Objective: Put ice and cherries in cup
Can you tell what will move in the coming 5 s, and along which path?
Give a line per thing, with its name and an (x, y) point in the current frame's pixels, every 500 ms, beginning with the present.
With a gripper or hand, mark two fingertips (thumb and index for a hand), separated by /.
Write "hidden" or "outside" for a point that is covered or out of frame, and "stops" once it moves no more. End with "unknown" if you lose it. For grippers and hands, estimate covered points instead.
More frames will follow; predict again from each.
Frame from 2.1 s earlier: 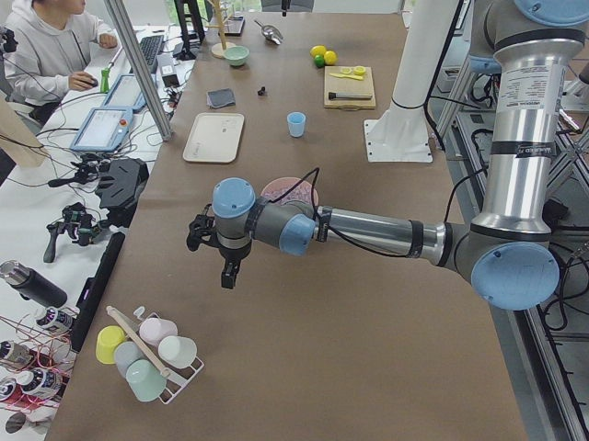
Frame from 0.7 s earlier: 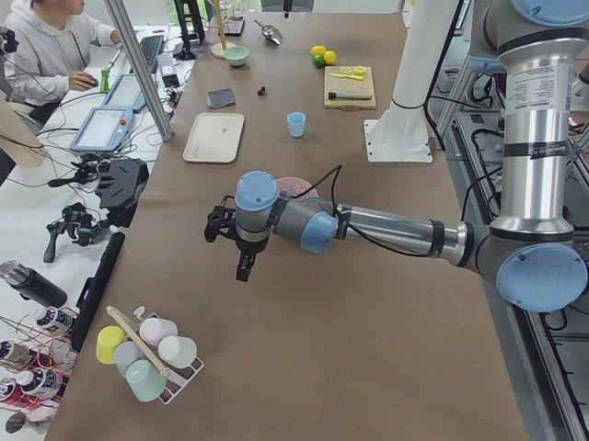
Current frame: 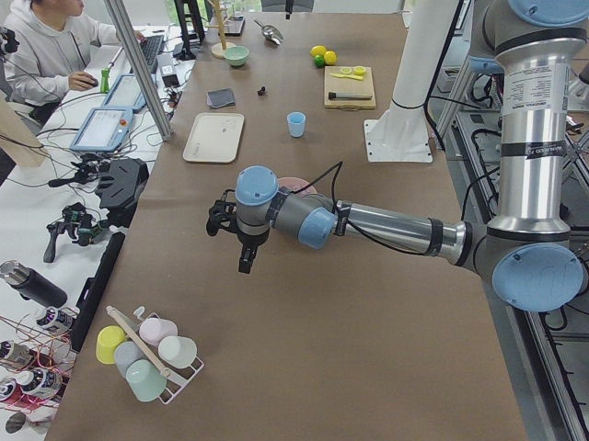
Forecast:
hand on the right: (138, 39)/(144, 38) (139, 39)/(145, 38) (139, 40)/(146, 39) (140, 40)/(147, 39) (140, 40)/(148, 40) (138, 40)/(145, 40) (125, 40)/(131, 42) (118, 41)/(124, 44) stops
robot's left gripper: (246, 268)/(255, 241) (251, 243)/(257, 216) (269, 201)/(272, 177) (284, 194)/(287, 175) (289, 200)/(295, 185) (292, 206)/(300, 193) (296, 208)/(303, 196) (296, 212)/(303, 201) (300, 205)/(303, 200) (298, 200)/(298, 200) (289, 200)/(292, 186)
robot's right gripper: (289, 19)/(291, 14) (291, 21)/(292, 17) (293, 24)/(293, 21) (294, 26)/(293, 23) stops

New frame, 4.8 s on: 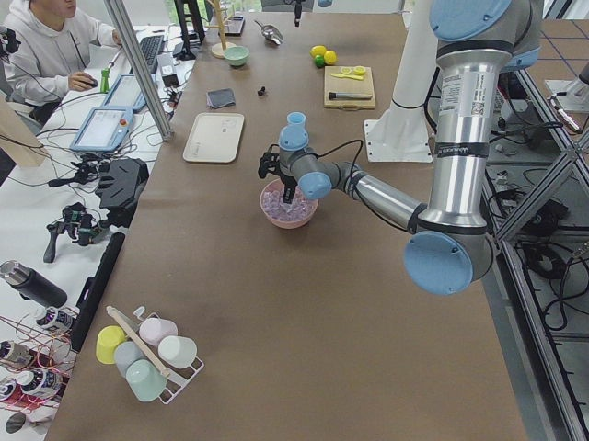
robot's left gripper: (291, 202)/(294, 196) (290, 201)/(291, 183) (295, 203)/(290, 186) (297, 208)/(292, 192) (298, 210)/(294, 195) (298, 210)/(294, 197) (298, 211)/(294, 199) (298, 210)/(295, 201) (299, 200)/(297, 194) (294, 171)/(292, 164) (287, 125)/(285, 119)

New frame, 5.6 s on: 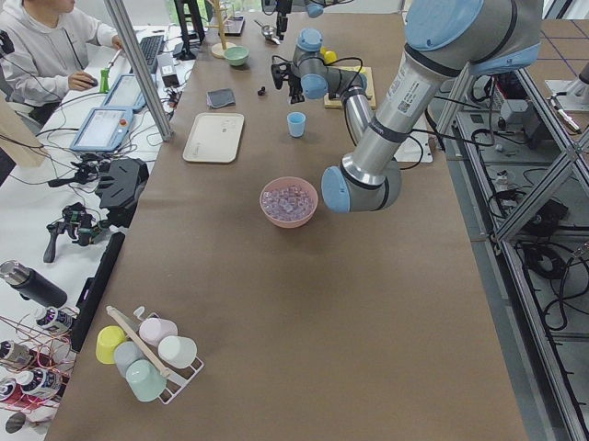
robot's left gripper: (293, 103)/(291, 97) (297, 110)/(295, 105) (298, 113)/(297, 107) (295, 118)/(293, 103) (283, 136)/(286, 119) (275, 152)/(281, 136) (277, 169)/(283, 153) (279, 188)/(282, 172) (269, 192)/(278, 180) (264, 199)/(274, 187) (265, 200)/(274, 189)
robot's right gripper: (282, 39)/(279, 35) (286, 43)/(281, 40) (297, 42)/(291, 40) (305, 43)/(298, 41) (293, 48)/(289, 44) (280, 49)/(277, 44) (276, 55)/(273, 50) stops

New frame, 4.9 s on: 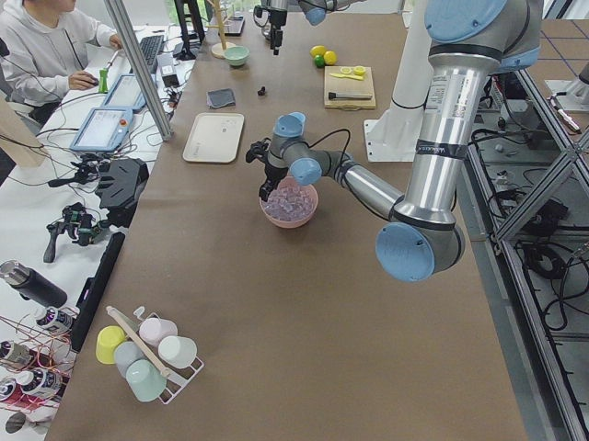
clear ice cube: (265, 200) (265, 200) (265, 194) (266, 187) (270, 163) (274, 137) (278, 113) (285, 111) (290, 114) (296, 117) (299, 118)
robot's left gripper: (265, 200)/(274, 189) (266, 200)/(273, 191) (268, 196)/(271, 192) (269, 191)/(272, 187) (271, 162)/(274, 157) (279, 130)/(281, 125) (279, 110)/(281, 106) (284, 109)/(286, 105) (294, 116)/(295, 112) (300, 116)/(301, 112) (299, 118)/(303, 105)

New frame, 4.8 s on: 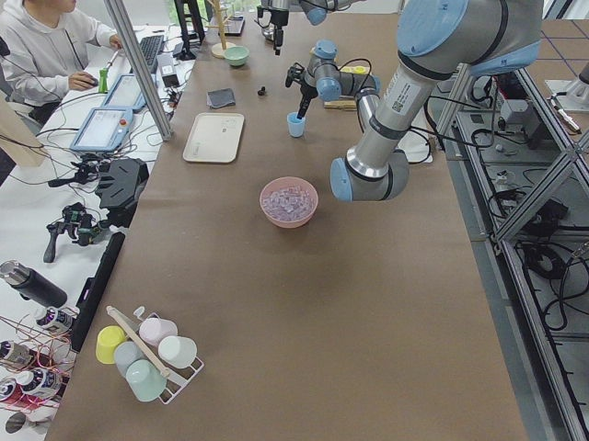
hand on the right: (115, 44)/(121, 49) (114, 43)/(120, 47) (103, 36)/(107, 36) (90, 30)/(94, 26) (78, 23)/(80, 16) (84, 30)/(87, 25) (95, 39)/(100, 39) (104, 47)/(110, 51) (104, 47)/(110, 51) (104, 47)/(110, 51) (117, 42)/(124, 43)
robot's left gripper: (300, 118)/(303, 108) (293, 123)/(298, 108) (287, 151)/(291, 134) (295, 180)/(294, 162) (291, 196)/(288, 178) (289, 204)/(285, 187) (289, 209)/(285, 193) (289, 210)/(285, 195) (291, 205)/(287, 190) (289, 209)/(285, 194) (287, 209)/(283, 195)

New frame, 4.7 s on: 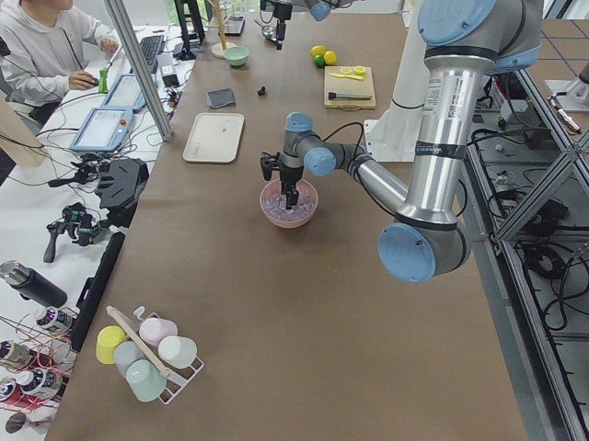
clear ice cube: (285, 210) (285, 210) (285, 208) (283, 202) (282, 174) (281, 144) (280, 117) (287, 115) (293, 115) (295, 119) (296, 121)
hand on the right: (104, 47)/(110, 51) (123, 39)/(131, 40) (136, 35)/(145, 34) (140, 40)/(147, 39) stops
robot's left gripper: (289, 209)/(284, 195) (287, 209)/(283, 195) (284, 212)/(281, 201) (283, 203)/(282, 198) (280, 192)/(279, 187) (276, 145)/(275, 140) (282, 114)/(281, 109) (288, 111)/(287, 107) (295, 115)/(295, 111) (297, 118)/(297, 114) (297, 122)/(296, 108)
robot's right gripper: (279, 51)/(277, 47) (279, 50)/(278, 47) (280, 50)/(278, 47) (280, 50)/(279, 47) (280, 50)/(279, 47) (278, 48)/(277, 45) (274, 56)/(273, 51) (265, 74)/(266, 66) (264, 82)/(264, 74) (264, 86)/(265, 77) (263, 88)/(264, 79)

